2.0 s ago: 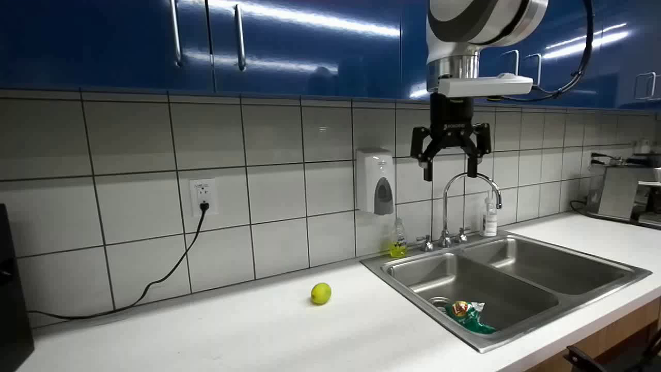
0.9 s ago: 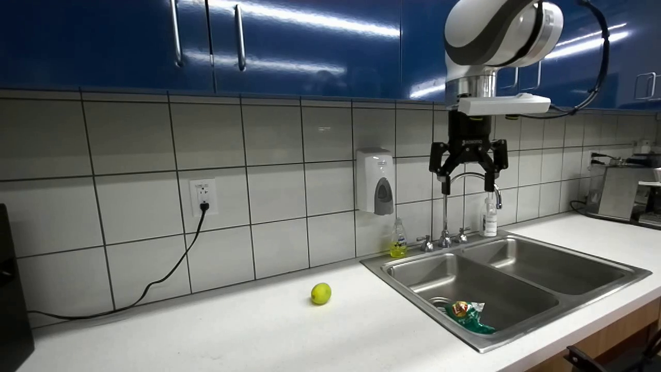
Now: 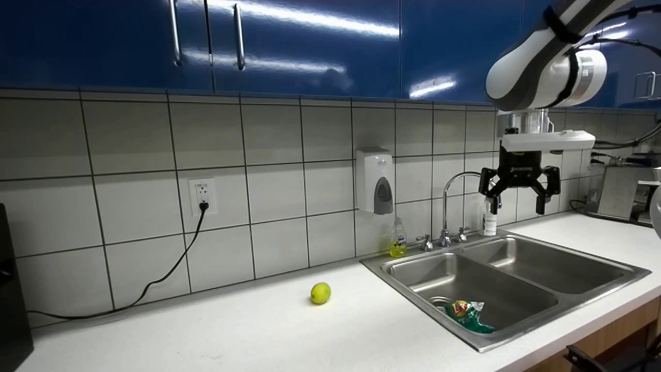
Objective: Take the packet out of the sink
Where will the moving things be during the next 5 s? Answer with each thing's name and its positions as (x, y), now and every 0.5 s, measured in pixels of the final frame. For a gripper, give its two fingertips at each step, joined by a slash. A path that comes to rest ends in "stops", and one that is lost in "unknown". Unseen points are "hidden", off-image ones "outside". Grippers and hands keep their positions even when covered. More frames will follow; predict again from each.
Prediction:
gripper: (538, 214)/(496, 214) (531, 243)/(492, 244) (524, 267)/(489, 268) (510, 283)/(478, 287) (501, 294)/(471, 299) (499, 306)/(469, 311) (490, 313)/(461, 318) (482, 313)/(454, 319) (471, 318)/(458, 321) (464, 317)/(462, 317) (463, 316)/(463, 316)

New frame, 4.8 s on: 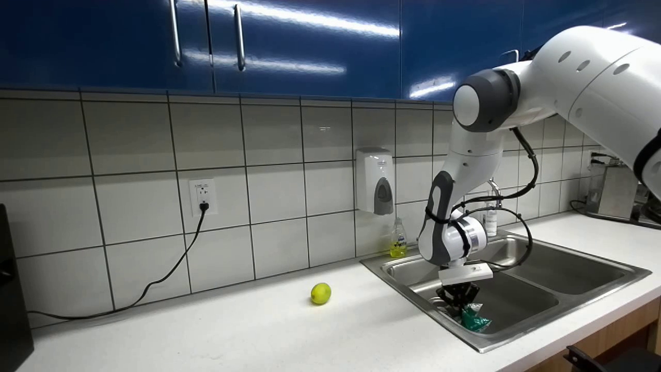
green chip packet: (466, 316) (466, 316) (466, 315) (459, 304) (452, 285) (444, 268) (430, 278) (416, 288) (408, 301) (411, 316) (414, 326)
gripper: (463, 316)/(463, 316) (463, 316)/(463, 316) (463, 315)/(462, 315) (458, 303)/(457, 303) (447, 280)/(447, 280) (442, 264)/(441, 264) (435, 265)/(434, 265) (415, 276)/(415, 276) (401, 294)/(401, 295) (407, 310)/(406, 310) (412, 319)/(411, 319)

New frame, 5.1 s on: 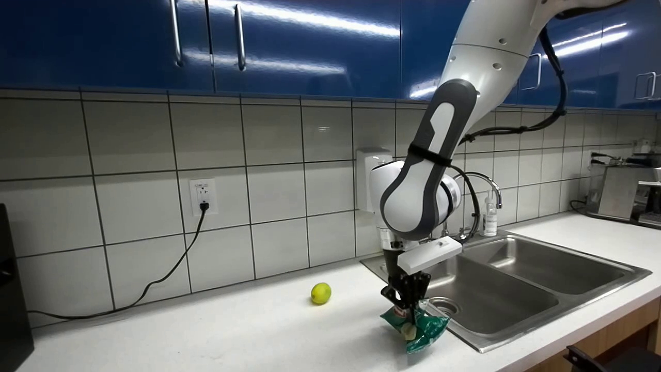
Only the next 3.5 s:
gripper: (412, 319)/(411, 320) (415, 321)/(412, 323) (420, 306)/(401, 318) (425, 284)/(398, 299) (433, 274)/(401, 286) (452, 264)/(419, 275) (471, 253)/(434, 263) (474, 241)/(436, 252)

